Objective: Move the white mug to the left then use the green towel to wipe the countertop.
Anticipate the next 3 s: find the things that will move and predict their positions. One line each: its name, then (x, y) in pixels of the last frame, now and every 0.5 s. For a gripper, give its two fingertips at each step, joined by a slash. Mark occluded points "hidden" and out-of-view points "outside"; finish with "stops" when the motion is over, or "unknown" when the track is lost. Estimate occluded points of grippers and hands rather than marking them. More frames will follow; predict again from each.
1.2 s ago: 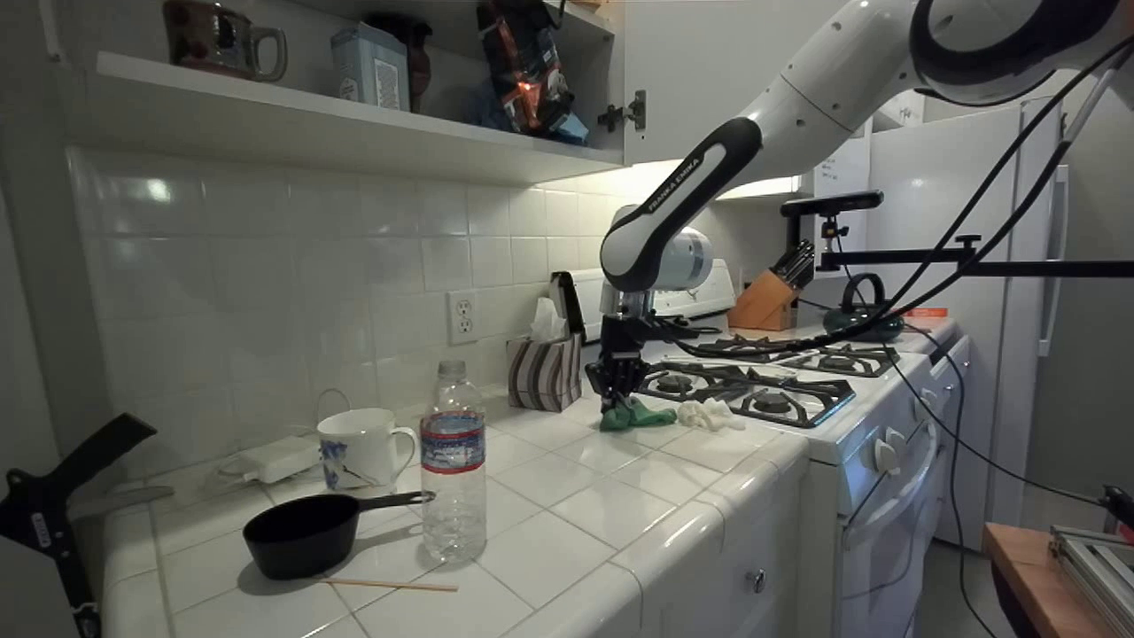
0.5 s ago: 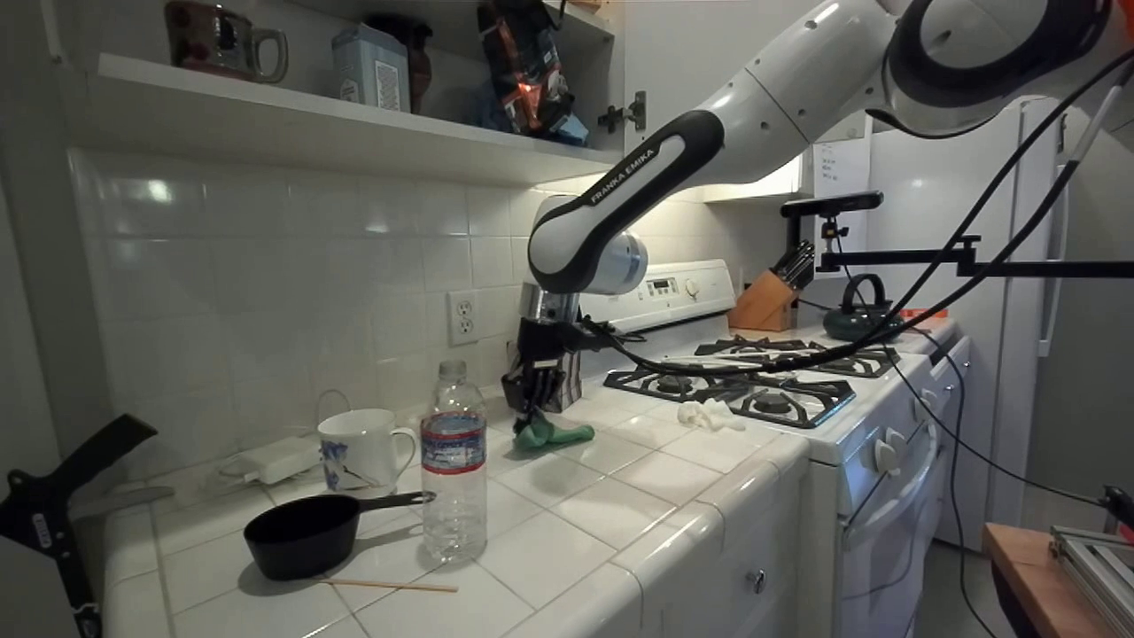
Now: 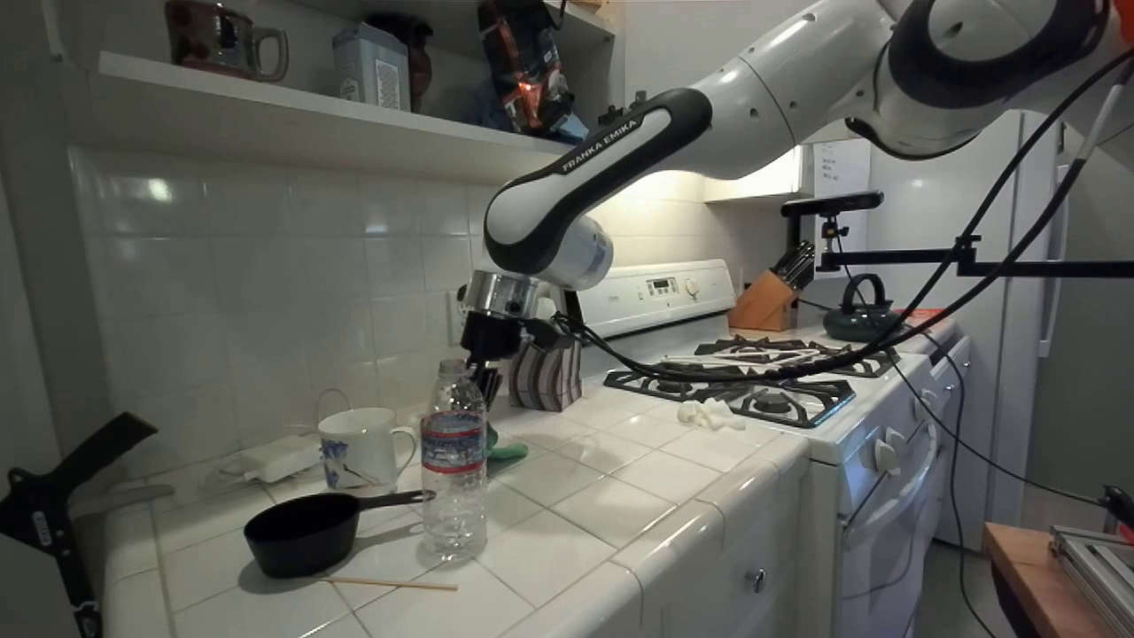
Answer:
green towel: (489, 454) (506, 464) (530, 452) (591, 434) (629, 431) (643, 430) (652, 429)
gripper: (468, 444)/(463, 447) (499, 478)/(496, 481) (532, 455)/(527, 458) (594, 438)/(589, 441) (632, 430)/(622, 434) (675, 415)/(643, 429) (687, 363)/(659, 384)

